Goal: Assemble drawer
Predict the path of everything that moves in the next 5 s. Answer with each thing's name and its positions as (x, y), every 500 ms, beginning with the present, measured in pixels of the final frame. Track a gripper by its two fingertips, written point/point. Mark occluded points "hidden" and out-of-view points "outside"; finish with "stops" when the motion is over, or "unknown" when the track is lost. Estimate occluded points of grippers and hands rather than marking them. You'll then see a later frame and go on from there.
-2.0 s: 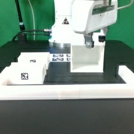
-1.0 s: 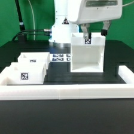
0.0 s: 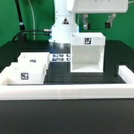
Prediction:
white drawer housing: (88, 52) (88, 52) (88, 52) (88, 52) (87, 53) (90, 57) (96, 64) (98, 64) (96, 63) (100, 62) (105, 62)
gripper: (90, 29)/(106, 28) (93, 34)/(112, 33) (95, 38)/(111, 37) (101, 38)/(105, 38) (103, 38)/(104, 38) (103, 41)/(104, 41) (113, 47)/(115, 47) (117, 47)/(118, 47) (116, 48)/(118, 48) (118, 47)/(119, 47) (114, 48)/(115, 48)

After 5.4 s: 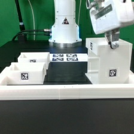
white drawer housing: (109, 62) (111, 64) (114, 66) stops
gripper: (114, 48)/(114, 48) (115, 50)/(116, 50) (119, 52)/(120, 52) (118, 53)/(122, 53) (116, 53)/(125, 53) (111, 39)/(125, 36) (105, 33)/(122, 28) (85, 37)/(110, 31) (81, 37)/(106, 32) (56, 47)/(79, 44) (46, 52)/(69, 50)

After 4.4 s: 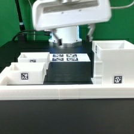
white drawer with knob: (26, 73) (26, 73) (26, 73) (26, 73) (26, 73) (26, 73) (26, 73) (27, 73) (27, 72) (31, 66) (35, 66)
gripper: (62, 45)/(86, 42) (46, 52)/(68, 50) (44, 54)/(66, 52) (36, 61)/(57, 60) (32, 69)/(53, 68) (31, 74)/(51, 75) (37, 75)/(48, 75) (43, 75)/(44, 75) (43, 75)/(44, 75) (48, 66)/(50, 66) (48, 68)/(49, 68)

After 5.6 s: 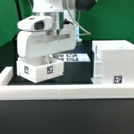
white drawer with knob: (40, 69) (51, 71) (53, 71) (62, 74) (67, 75) (70, 76) (72, 77) (75, 77) (77, 77) (78, 77) (80, 77)
gripper: (49, 68)/(50, 68) (54, 68)/(55, 68) (52, 68)/(53, 68) (63, 71)/(63, 71) (61, 72)/(61, 71) (64, 73)/(64, 72) (69, 74)/(69, 74) (72, 75)/(72, 74) (72, 75)/(73, 75) (74, 75)/(75, 74) (74, 75)/(74, 75)

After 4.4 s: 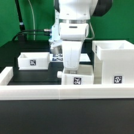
white drawer with knob: (77, 77) (80, 77) (82, 77) (83, 78) (85, 77) (88, 77) stops
gripper: (73, 75)/(73, 75) (74, 75)/(74, 75) (75, 75)/(75, 75) (75, 76)/(75, 75) (80, 75)/(79, 75) (80, 75)/(80, 75) (81, 75)/(81, 75) (81, 78)/(80, 72) (82, 66)/(82, 59) (66, 64)/(67, 57) (55, 70)/(56, 62)

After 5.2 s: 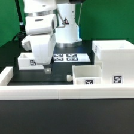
white drawer with knob: (88, 78) (88, 78) (98, 77) (107, 77) (110, 77) stops
gripper: (49, 72)/(51, 64) (56, 78)/(58, 69) (71, 79)/(74, 69) (84, 79)/(87, 68) (81, 78)/(85, 68) (64, 65)/(70, 57) (49, 55)/(58, 48) (48, 55)/(61, 49) (41, 53)/(58, 49) (41, 53)/(59, 49) (40, 54)/(58, 52)

